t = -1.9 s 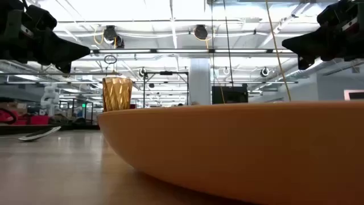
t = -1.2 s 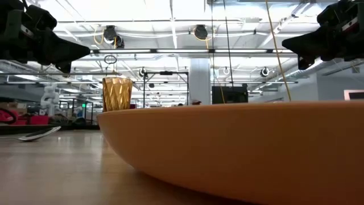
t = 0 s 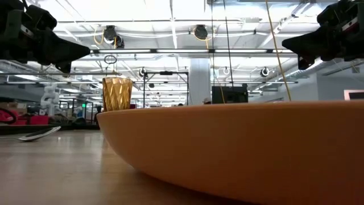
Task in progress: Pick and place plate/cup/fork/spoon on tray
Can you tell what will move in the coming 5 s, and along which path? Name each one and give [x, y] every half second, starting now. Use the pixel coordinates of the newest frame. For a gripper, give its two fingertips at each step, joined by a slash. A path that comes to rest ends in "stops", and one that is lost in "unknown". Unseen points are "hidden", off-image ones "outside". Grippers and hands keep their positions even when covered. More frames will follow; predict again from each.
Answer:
robot's left gripper: [89, 51]/[88, 50] [89, 51]/[88, 50] [89, 51]/[88, 50] [89, 51]/[88, 50] [89, 48]/[88, 47] [90, 3]/[90, 2] outside outside outside outside outside
robot's right gripper: [283, 46]/[283, 46] [283, 46]/[283, 46] [283, 46]/[283, 46] [283, 46]/[283, 46] [283, 46]/[283, 46] [283, 46]/[283, 46] [283, 46]/[283, 46] [283, 46]/[283, 46] [283, 46]/[283, 46] [283, 38]/[283, 38] outside

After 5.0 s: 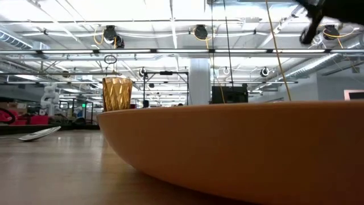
amber faceted cup: [118, 106] [118, 106] [118, 106] [118, 106] [118, 106] [115, 105] [129, 90] [148, 69] [165, 62] [181, 66] [191, 78]
robot's left gripper: outside [121, 14]/[121, 14] [133, 49]/[135, 47] [112, 73]/[118, 72] [115, 87]/[119, 86] [118, 87]/[119, 87] [131, 76]/[131, 76] [153, 48]/[153, 48] [167, 36]/[167, 36] [182, 31]/[183, 31] [194, 64]/[195, 64]

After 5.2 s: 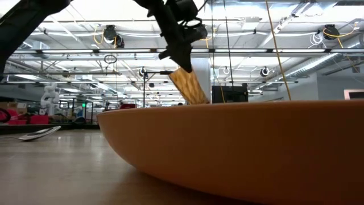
amber faceted cup: [191, 88] [190, 93] [189, 98] [186, 105] [188, 107] [190, 107] stops
robot's left gripper: [190, 73]/[190, 73] [188, 82]/[188, 82] [188, 81]/[189, 81] [183, 92]/[183, 92] [191, 89]/[192, 90] [191, 87]/[192, 90] [191, 85]/[194, 88] [194, 83]/[199, 85] [193, 64]/[200, 64] [185, 29]/[192, 24] [161, 26]/[166, 20]
robot's right gripper: outside outside outside outside outside outside outside outside outside outside outside/[241, 11]

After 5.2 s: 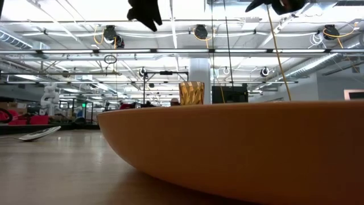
orange plate: [284, 151] [284, 151] [284, 151] [284, 150] [272, 141] [250, 54] [245, 48] [245, 67] [246, 87] [249, 109] [249, 117]
robot's left gripper: [157, 32]/[161, 26] [148, 44]/[151, 36] [147, 37]/[149, 27] [146, 33]/[148, 22] [149, 32]/[151, 22] [152, 32]/[156, 22] [154, 37]/[159, 28] [156, 43]/[162, 36] [178, 33]/[185, 27] [180, 31]/[188, 27] [185, 44]/[193, 39]
robot's right gripper: outside/[249, 11] [267, 21]/[282, 41] [302, 94]/[324, 109] [308, 134]/[329, 146] [308, 129]/[309, 130] [293, 79]/[293, 79] [284, 63]/[284, 63] [281, 77]/[281, 77] [279, 90]/[279, 90] [276, 106]/[276, 106] [277, 116]/[277, 116]

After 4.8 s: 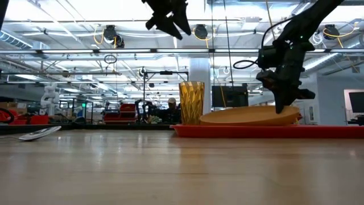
orange plate: [250, 117] [247, 118] [247, 122] [247, 125] stops
robot's left gripper: [182, 39]/[190, 35] [187, 54]/[196, 50] [184, 68]/[193, 64] [183, 91]/[191, 90] [188, 97]/[196, 97] [178, 99]/[185, 99] [154, 88]/[162, 88] [154, 87]/[160, 84] [157, 84]/[160, 81] [155, 84]/[157, 81] [154, 83]/[157, 80]
robot's right gripper: [278, 114]/[278, 114] [275, 117]/[275, 117] [272, 113]/[278, 115] [268, 78]/[274, 82] [270, 70]/[275, 75] [270, 71]/[276, 76] [277, 64]/[284, 71] [312, 55]/[324, 62] outside outside outside

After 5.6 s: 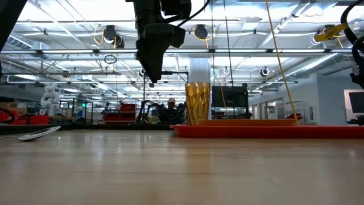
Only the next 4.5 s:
red-handled fork: hidden hidden [363, 105] [340, 92] [317, 82] [294, 82] [271, 82] stops
robot's left gripper: [154, 83]/[157, 80] [155, 83]/[157, 80] [163, 81]/[167, 78] [177, 65]/[189, 48] [194, 56]/[208, 39] [212, 57]/[224, 42] [220, 69]/[232, 55] [230, 75]/[241, 60] [234, 71]/[239, 64] [234, 70]/[239, 64]
robot's right gripper: outside outside outside [355, 86]/[357, 88] [302, 81]/[303, 82] [269, 79]/[270, 80] [264, 79]/[264, 80] stops

